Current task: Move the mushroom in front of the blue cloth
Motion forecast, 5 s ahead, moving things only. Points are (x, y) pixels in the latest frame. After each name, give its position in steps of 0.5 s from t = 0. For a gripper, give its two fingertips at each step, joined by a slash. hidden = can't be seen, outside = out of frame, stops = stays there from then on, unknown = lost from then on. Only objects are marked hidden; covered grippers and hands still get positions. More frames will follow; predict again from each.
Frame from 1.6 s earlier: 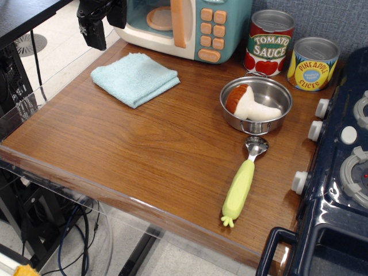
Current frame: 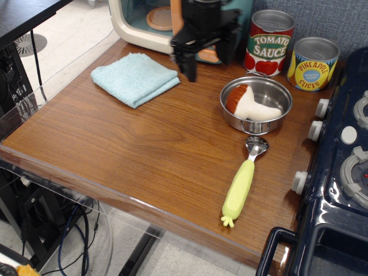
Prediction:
plush mushroom with brown cap: (252, 104) (253, 104) (254, 104) (255, 104) (255, 104) (239, 99) (198, 75) (135, 82) (95, 101) (89, 106) (90, 106)
small steel pot: (256, 104) (255, 103) (254, 102) (254, 102) (254, 102) (249, 104) stops
black robot gripper: (191, 81)/(226, 63) (204, 90)/(239, 76) (217, 100)/(251, 89) (228, 108)/(260, 100) (232, 109)/(253, 102) (216, 102)/(236, 94) (176, 79)/(195, 68) (115, 87)/(131, 74) (79, 107)/(94, 93) (70, 114)/(89, 97) (64, 117)/(90, 96)

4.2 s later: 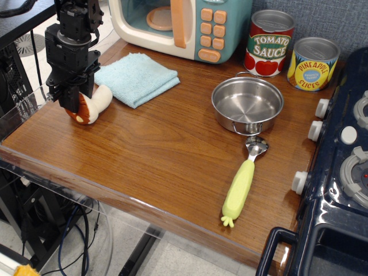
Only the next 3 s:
black robot gripper: (72, 112)/(87, 98) (68, 116)/(91, 96) (62, 117)/(89, 95) (64, 109)/(93, 91) (65, 99)/(97, 76) (64, 94)/(96, 71) (63, 91)/(95, 68)

